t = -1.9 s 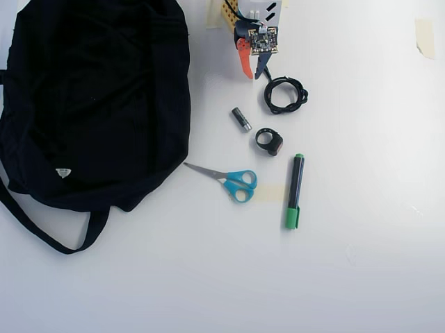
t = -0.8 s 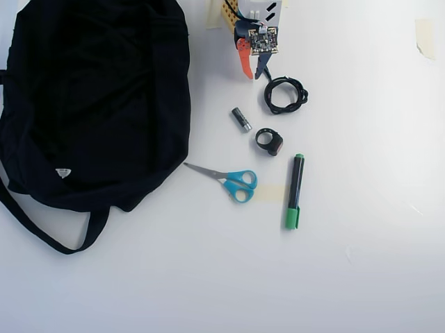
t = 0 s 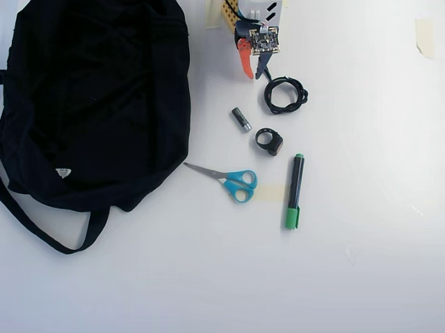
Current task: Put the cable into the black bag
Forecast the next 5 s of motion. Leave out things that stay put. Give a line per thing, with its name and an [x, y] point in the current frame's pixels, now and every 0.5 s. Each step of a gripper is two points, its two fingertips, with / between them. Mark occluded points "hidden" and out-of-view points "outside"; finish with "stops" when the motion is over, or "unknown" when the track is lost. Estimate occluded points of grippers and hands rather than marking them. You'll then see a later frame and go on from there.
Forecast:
gripper: [257, 82]/[257, 82] [262, 99]/[262, 99] [291, 128]/[291, 128] [307, 177]/[307, 177] [302, 186]/[302, 186] [308, 185]/[308, 185] [317, 157]/[317, 157] [339, 113]/[339, 113] [321, 81]/[321, 81] [311, 78]/[307, 86] [305, 93]/[297, 112]

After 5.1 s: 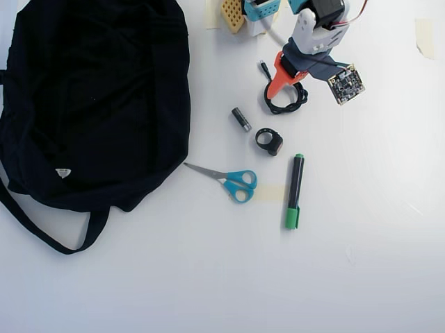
coiled black cable: [285, 94] [285, 94] [285, 94] [285, 94] [285, 94] [285, 94] [294, 96] [299, 97] [317, 102] [321, 95] [291, 100]
gripper: [305, 95]/[296, 113] [288, 99]/[277, 115] [283, 106]/[271, 122] [283, 106]/[263, 129] [281, 111]/[261, 133] [281, 111]/[268, 125] [282, 112]/[280, 115] [284, 113]/[283, 114] [305, 122]/[304, 122] [314, 107]/[314, 107] [282, 115]/[281, 115]

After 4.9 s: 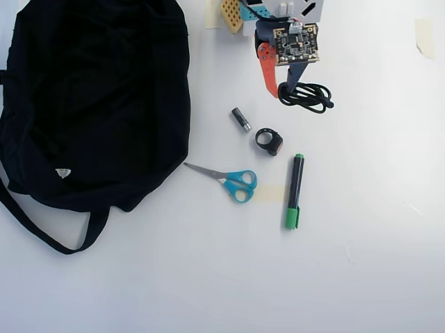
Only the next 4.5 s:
coiled black cable: [305, 97] [235, 110] [132, 93] [79, 51] [86, 72] [88, 76] stops
gripper: [288, 111]/[287, 112] [220, 116]/[219, 116] [120, 88]/[119, 88] [65, 42]/[61, 37] [184, 79]/[181, 77] [239, 99]/[239, 99] [252, 89]/[252, 89] [251, 83]/[251, 83] stops

